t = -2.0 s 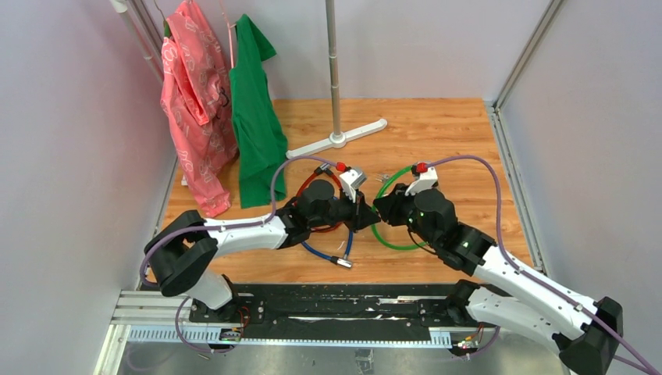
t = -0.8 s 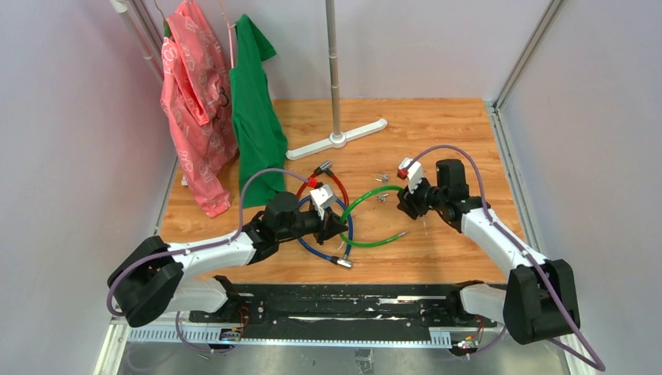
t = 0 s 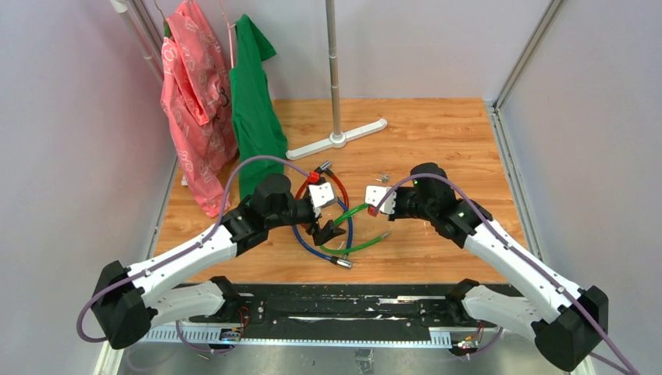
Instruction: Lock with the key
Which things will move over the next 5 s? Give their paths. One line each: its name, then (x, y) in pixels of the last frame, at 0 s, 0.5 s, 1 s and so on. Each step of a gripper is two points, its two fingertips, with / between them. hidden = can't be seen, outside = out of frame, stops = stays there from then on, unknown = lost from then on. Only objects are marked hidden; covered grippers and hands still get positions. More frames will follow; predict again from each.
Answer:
green cable lock: (353, 229) (341, 231) (339, 225) (339, 223) (339, 223) (341, 227) (343, 235) (341, 249) (339, 250) (336, 249) (329, 242)
small silver keys: hidden hidden (374, 203) (376, 202) (378, 201) (367, 195) (344, 186) (327, 206) (312, 210) (308, 212) (310, 204)
robot's left gripper: (336, 198)/(346, 229) (341, 212)/(342, 215) (328, 209)/(329, 210) (329, 210)/(330, 211) (329, 209)/(330, 210) (330, 215)/(331, 216) (308, 228)/(318, 236) (303, 220)/(315, 225) (279, 219)/(295, 221) (289, 233)/(295, 234) (294, 216)/(295, 216)
robot's right gripper: (388, 198)/(388, 195) (373, 200)/(373, 197) (382, 184)/(401, 166) (380, 230)/(394, 232) (370, 225)/(372, 226) (381, 201)/(383, 201) (383, 214)/(386, 212) (383, 222)/(385, 221) (382, 223)/(384, 222) (379, 224)/(381, 222) (370, 223)/(372, 222)

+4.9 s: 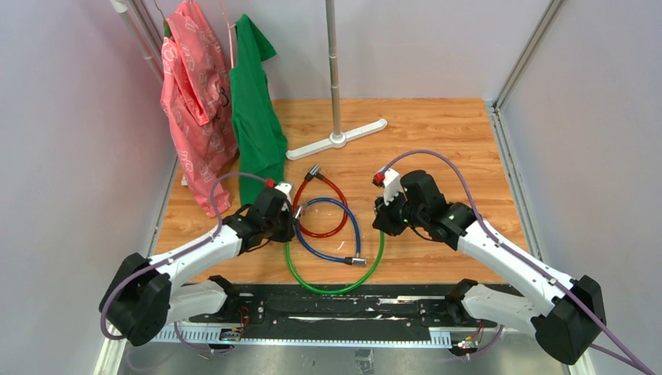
green cable lock: (333, 249) (316, 224) (308, 209) (314, 210) (320, 213) (324, 214) (326, 212) (326, 212) (326, 212) (323, 208) (333, 213)
small silver keys: (306, 210) (323, 185) (338, 174) (350, 183) (356, 185) (359, 183) (356, 176) (357, 179) (356, 173) (355, 173) (353, 165)
robot's left gripper: (292, 231)/(293, 231) (295, 188)/(295, 188) (303, 174)/(304, 175) (322, 183)/(323, 184) stops
robot's right gripper: (374, 224)/(376, 222) (344, 217)/(346, 214) (337, 199)/(338, 197) (345, 205)/(346, 202) (351, 227)/(362, 212) (372, 218)/(388, 210) (377, 208)/(394, 209) (372, 228)/(385, 224) (360, 236)/(370, 232) (362, 218)/(364, 217) (359, 202)/(361, 200)

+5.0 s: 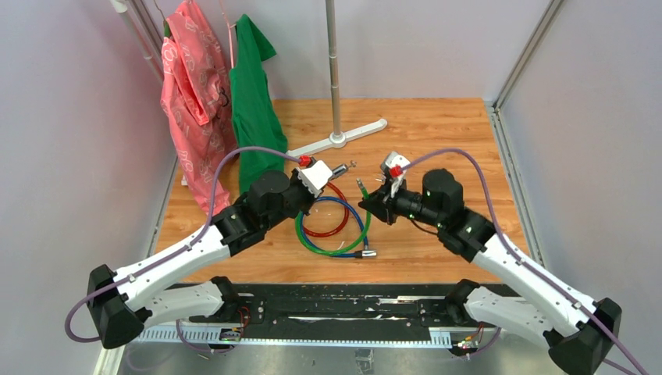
green cable lock: (333, 212) (335, 217) (326, 217) (324, 216) (323, 214) (321, 201) (320, 196) (320, 199) (319, 202) (320, 204) (323, 207)
small silver keys: (353, 165) (360, 176) (358, 174) (358, 174) (358, 175) (361, 174) hidden hidden hidden hidden (373, 206)
robot's left gripper: (325, 183)/(325, 183) (330, 185)/(331, 186) (327, 182)/(328, 183) (327, 181)/(327, 182) (328, 182)/(328, 183) (329, 176)/(330, 176) (331, 175)/(331, 175) (333, 180)/(333, 181) (336, 186)/(336, 187) (338, 190)/(338, 190) (343, 196)/(343, 197)
robot's right gripper: (359, 202)/(361, 200) (361, 215)/(363, 213) (352, 215)/(354, 214) (349, 213)/(351, 211) (346, 211)/(349, 210) (349, 203)/(351, 201) (346, 194)/(348, 192) (346, 198)/(348, 196) (347, 205)/(351, 200) (345, 215)/(354, 202) (357, 225)/(368, 209)

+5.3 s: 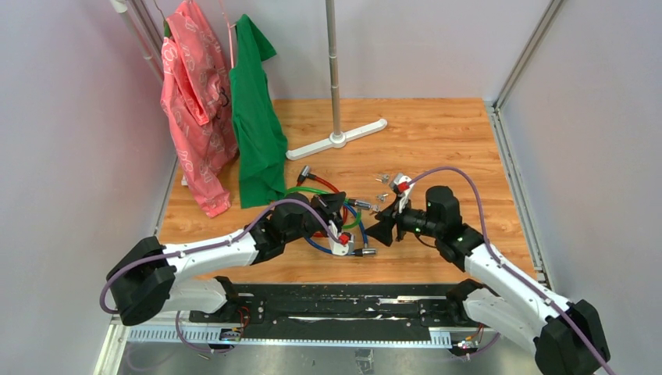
robot's left gripper: (342, 196)/(342, 197) (341, 197)/(341, 198) (341, 198)/(341, 199) (341, 198)/(341, 199) (341, 198)/(341, 199) (340, 195)/(339, 218) (340, 197)/(341, 215) (342, 209)/(343, 210) stops
robot's right gripper: (365, 230)/(374, 217) (373, 215)/(384, 199) (358, 213)/(364, 194) (353, 216)/(355, 204) (352, 215)/(353, 209) (352, 211)/(353, 205) (351, 212)/(351, 207) (352, 215)/(352, 208) (363, 212)/(373, 192) (361, 220)/(366, 212) (353, 209)/(359, 202)

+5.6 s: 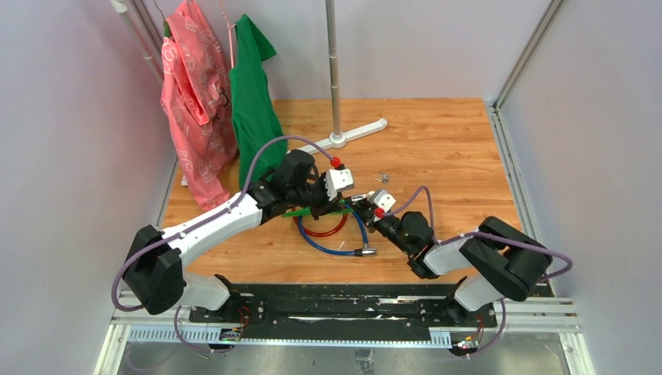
robot's left gripper: (341, 206)/(341, 207) (342, 209)/(342, 210) (342, 212)/(342, 213) (339, 212)/(341, 226) (337, 186)/(343, 216) (345, 190)/(349, 216) (351, 194)/(353, 203) (350, 202)/(351, 205) (352, 211)/(353, 213) stops
robot's right gripper: (350, 202)/(351, 200) (352, 205)/(353, 204) (352, 206)/(354, 204) (347, 207)/(348, 205) (347, 206)/(349, 204) (347, 205)/(348, 203) (347, 205)/(348, 203) (349, 207)/(351, 205) (352, 214)/(353, 212) (350, 214)/(351, 212) (352, 220)/(356, 214)

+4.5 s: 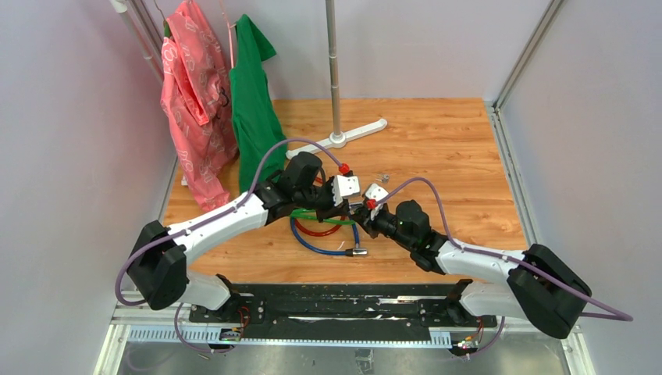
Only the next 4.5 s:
robot's right gripper: (350, 214)/(351, 212) (352, 220)/(356, 214) (354, 230)/(361, 217) (382, 198)/(389, 196) (370, 216)/(376, 209) (365, 214)/(367, 210) (364, 214)/(364, 214) (362, 222)/(362, 222) (365, 224)/(377, 226) (387, 218)/(389, 202)

